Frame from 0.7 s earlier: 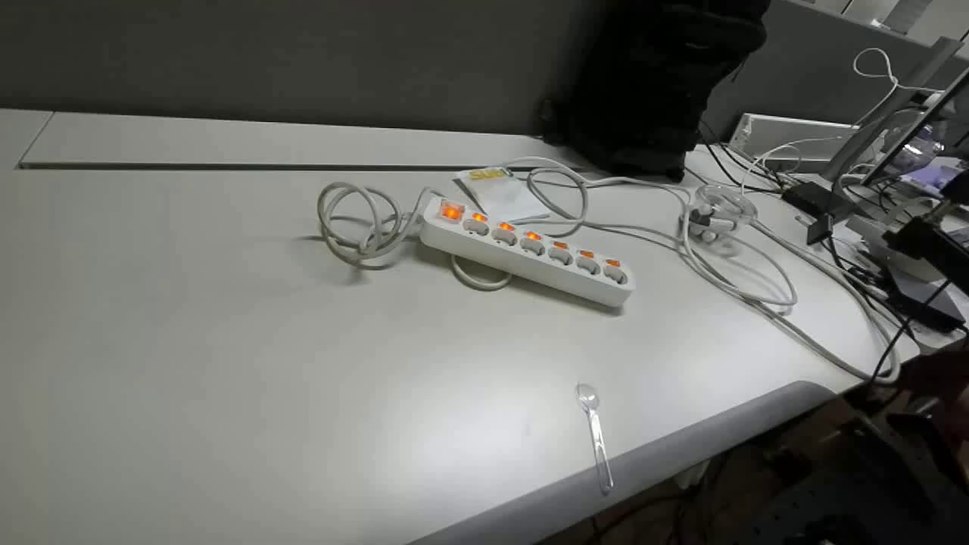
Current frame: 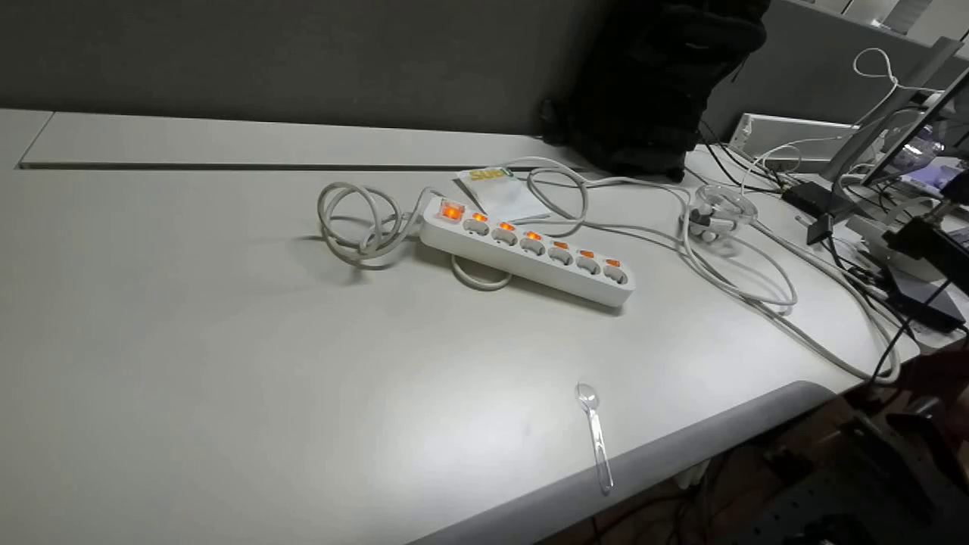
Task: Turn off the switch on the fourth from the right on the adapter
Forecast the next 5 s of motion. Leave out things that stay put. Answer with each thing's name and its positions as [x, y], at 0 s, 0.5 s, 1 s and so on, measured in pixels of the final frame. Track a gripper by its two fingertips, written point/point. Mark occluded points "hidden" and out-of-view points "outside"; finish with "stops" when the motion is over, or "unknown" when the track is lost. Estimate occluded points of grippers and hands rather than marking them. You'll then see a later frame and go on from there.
black two-finger robot gripper: outside outside outside [614, 87]/[658, 96] [622, 132]/[630, 133] [614, 145]/[620, 146] [616, 166]/[622, 168] [586, 193]/[592, 194] [554, 216]/[560, 217] [551, 225]/[557, 225] [549, 234]/[555, 236]

